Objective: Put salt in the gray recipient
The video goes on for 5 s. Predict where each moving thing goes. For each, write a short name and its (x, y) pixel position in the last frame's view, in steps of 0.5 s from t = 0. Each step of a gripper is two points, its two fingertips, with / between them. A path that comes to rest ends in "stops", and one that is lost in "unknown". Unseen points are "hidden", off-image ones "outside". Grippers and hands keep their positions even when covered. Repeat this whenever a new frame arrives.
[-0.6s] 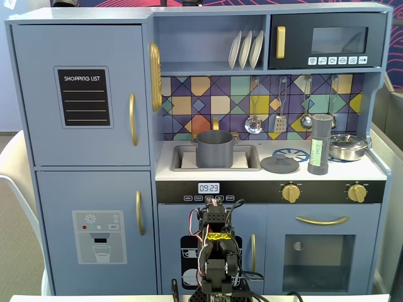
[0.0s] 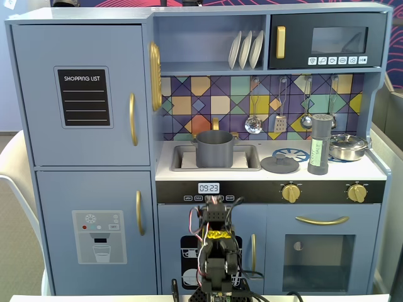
gray salt shaker with green label: (320, 144) (320, 144) (320, 144) (320, 144) (320, 144) (320, 144) (295, 125) (235, 112) (211, 104) (204, 103) (198, 101)
black robot gripper: (213, 206)/(216, 206) (248, 184)/(256, 184) (283, 161)/(296, 161) (305, 146)/(322, 146) (310, 144)/(328, 142) (314, 141)/(334, 138) (288, 118)/(306, 124) (232, 103)/(238, 118) (217, 95)/(209, 111) (211, 96)/(197, 109) (206, 95)/(192, 107)

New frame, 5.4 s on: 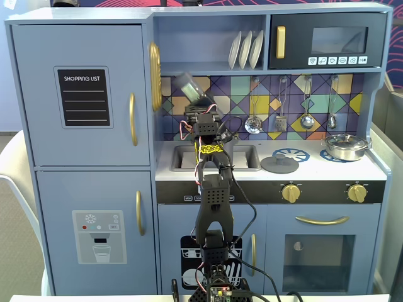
gray salt shaker with green label: (200, 101) (200, 103) (236, 99) (288, 93) (319, 126) (324, 142) (323, 144) (320, 144) stops
black robot gripper: (208, 95)/(193, 108) (208, 97)/(193, 109) (237, 91)/(238, 104) (281, 89)/(300, 94) (313, 123)/(334, 121) (317, 140)/(338, 137) (316, 141)/(338, 139) (313, 144)/(336, 141) (280, 152)/(298, 153) (211, 180)/(215, 180) (212, 207)/(215, 207)

